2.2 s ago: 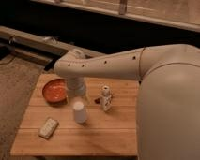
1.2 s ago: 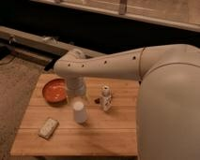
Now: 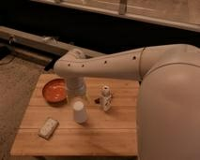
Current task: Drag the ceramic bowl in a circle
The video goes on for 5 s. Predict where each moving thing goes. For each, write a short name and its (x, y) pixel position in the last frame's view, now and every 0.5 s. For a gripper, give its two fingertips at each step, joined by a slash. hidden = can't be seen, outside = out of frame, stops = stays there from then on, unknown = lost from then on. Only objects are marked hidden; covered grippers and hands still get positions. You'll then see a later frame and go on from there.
red ceramic bowl: (57, 91) (57, 91) (57, 91) (57, 91) (57, 91) (57, 91) (57, 91) (58, 93) (56, 98) (54, 103) (64, 98)
robot's right gripper: (70, 105)/(89, 103) (68, 102)/(87, 99) (63, 96)/(81, 91) (64, 92)/(81, 88) (64, 92)/(79, 89) (64, 92)/(79, 90) (68, 93)/(76, 92) (73, 92)/(74, 92) (70, 93)/(71, 93) (68, 97)/(69, 97) (79, 94)/(80, 94)

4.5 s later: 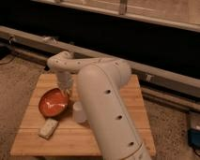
red ceramic bowl: (54, 103) (64, 98) (67, 94) (63, 91) (55, 92) (46, 97) (51, 103) (57, 108) (68, 102) (78, 94) (72, 90)
white cup: (80, 112) (80, 112) (80, 112) (80, 112) hidden hidden hidden (80, 112) (85, 113) (87, 114) hidden
robot's right gripper: (68, 97)/(69, 97) (79, 94)/(80, 94) (83, 91)/(85, 91) (77, 88)/(78, 87) (70, 85)/(71, 85) (60, 91)/(62, 91) (60, 98)/(62, 97) (71, 101)/(72, 100) (84, 98)/(85, 97) (92, 92)/(93, 91) (88, 87)/(90, 87)

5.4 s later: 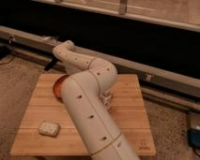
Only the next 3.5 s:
red ceramic bowl: (67, 87) (57, 91) (51, 99) (57, 104) (65, 100) (70, 98) (69, 98) (68, 99)
robot's right gripper: (80, 84)/(82, 84) (70, 85)/(71, 85) (64, 91)/(65, 91) (69, 95)/(70, 94) (81, 94)/(83, 93) (77, 94)/(89, 90) (72, 94)/(90, 89) (71, 92)/(90, 89)

